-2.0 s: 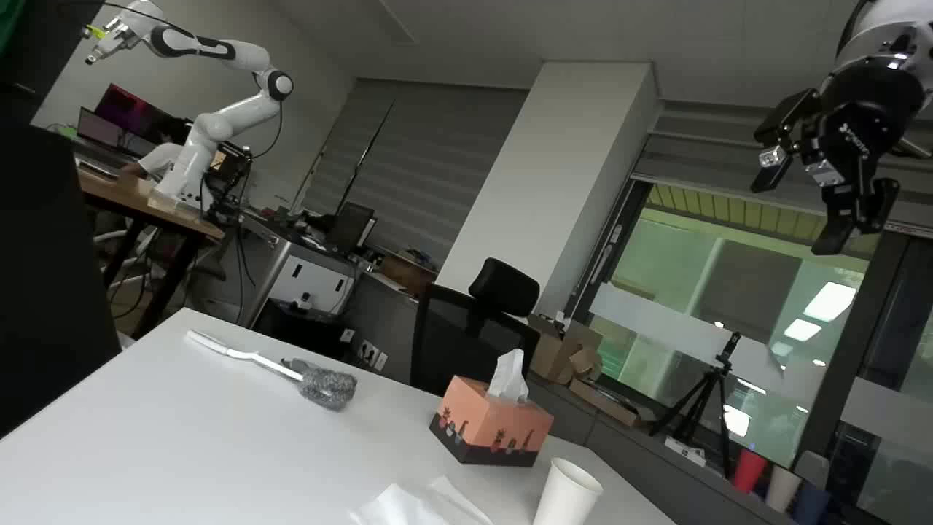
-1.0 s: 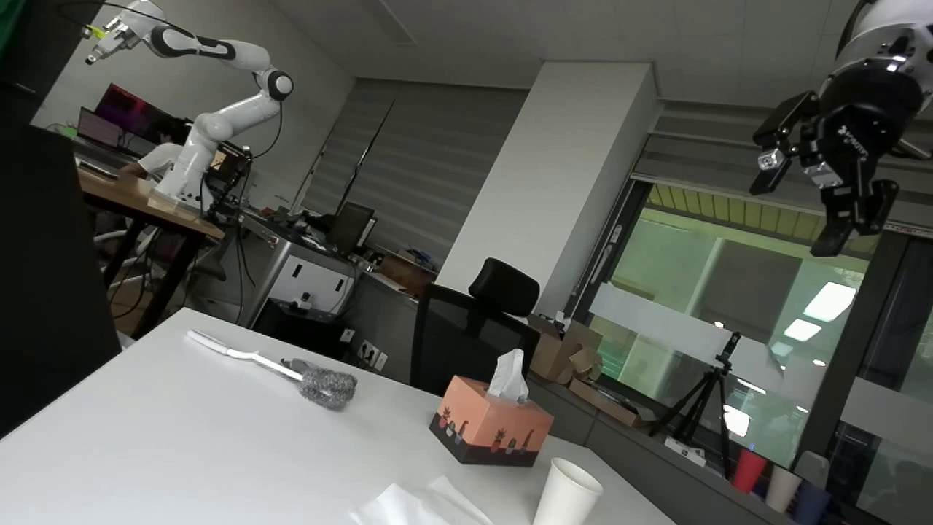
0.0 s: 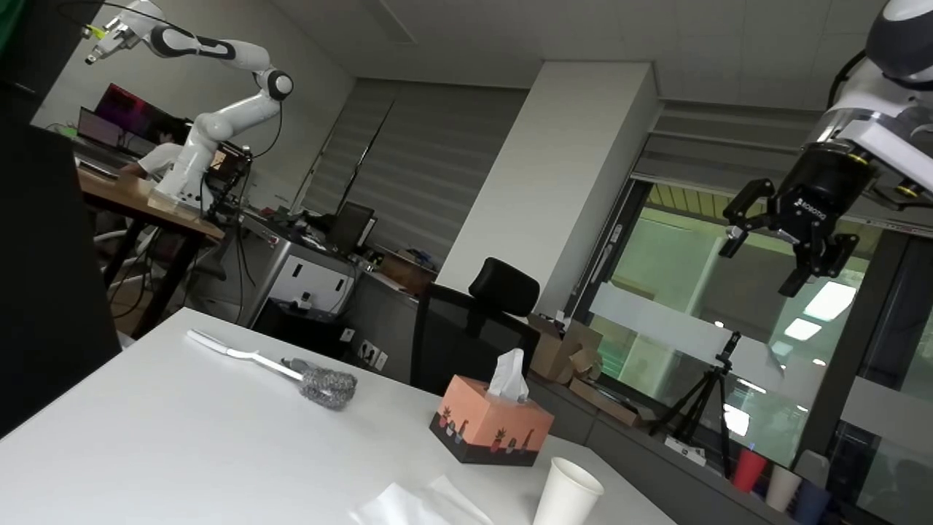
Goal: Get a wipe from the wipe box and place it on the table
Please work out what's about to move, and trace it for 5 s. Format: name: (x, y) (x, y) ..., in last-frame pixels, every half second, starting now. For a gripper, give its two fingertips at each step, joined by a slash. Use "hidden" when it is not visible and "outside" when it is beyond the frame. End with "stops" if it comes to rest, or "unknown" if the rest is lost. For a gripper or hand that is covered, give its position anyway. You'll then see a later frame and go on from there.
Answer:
gripper: (782, 292)/(728, 258) (783, 291)/(728, 256) (758, 304)/(706, 272) (674, 323)/(632, 299) (646, 316)/(609, 294) (645, 315)/(608, 293) (636, 322)/(599, 299) (595, 328)/(560, 307) (565, 332)/(531, 311) (549, 345)/(516, 324) (541, 364)/(507, 344)

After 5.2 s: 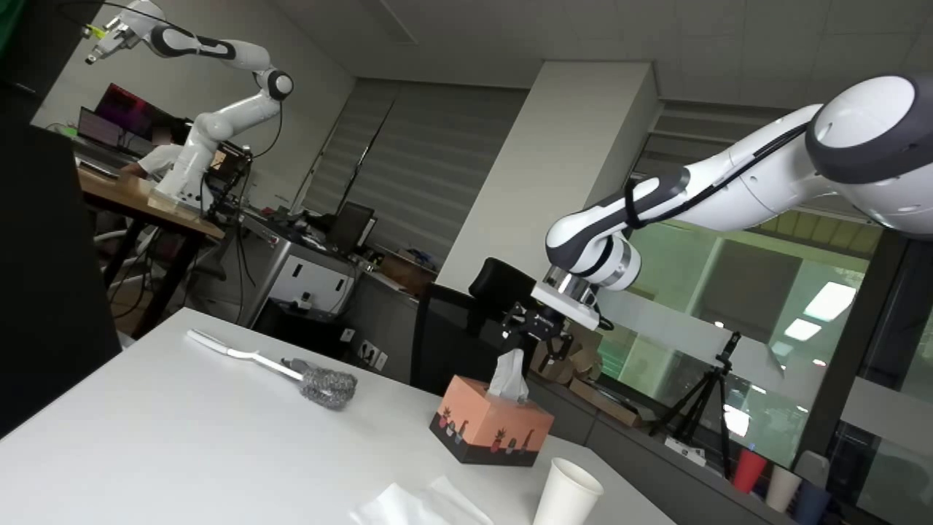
white wipe: (507, 382) (508, 383) (512, 381) (523, 359) (521, 327) (520, 317) (524, 325) (529, 329) (530, 385) (538, 451) (524, 471)
gripper: (539, 370)/(504, 350) (528, 371)/(511, 361) (525, 362)/(525, 362) (538, 327)/(537, 327) (543, 278)/(543, 278) (543, 265)/(543, 265) (548, 272)/(548, 272) (549, 273)/(549, 273) (541, 296)/(541, 296) (576, 372)/(576, 372) (559, 379)/(559, 379)

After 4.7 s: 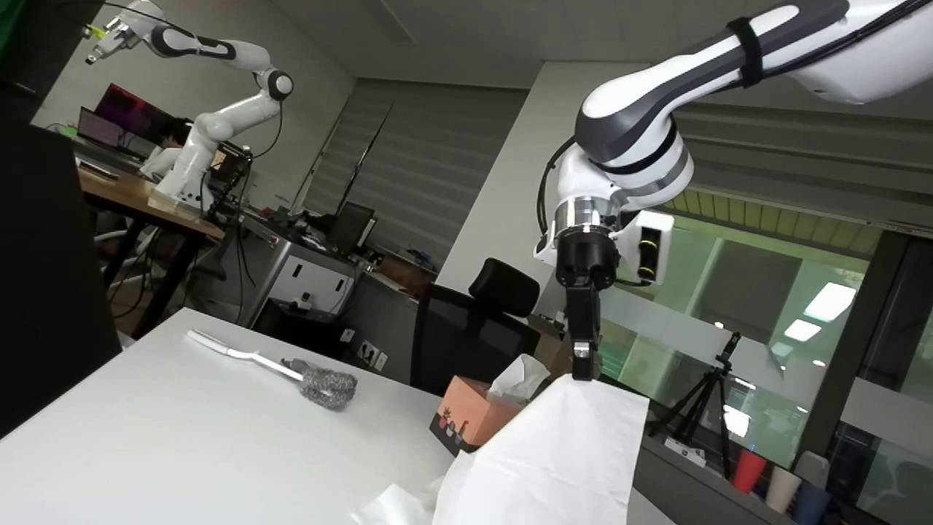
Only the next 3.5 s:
white wipe: (547, 472) (504, 470) (527, 455) (551, 441) (521, 450) (465, 501) (440, 510) (427, 515)
gripper: (582, 380)/(582, 380) (546, 381)/(546, 381) (558, 389)/(558, 389) (584, 363)/(584, 364) (546, 387)/(546, 387) (520, 421)/(514, 432) (530, 421)/(510, 447) (547, 398)/(525, 403)

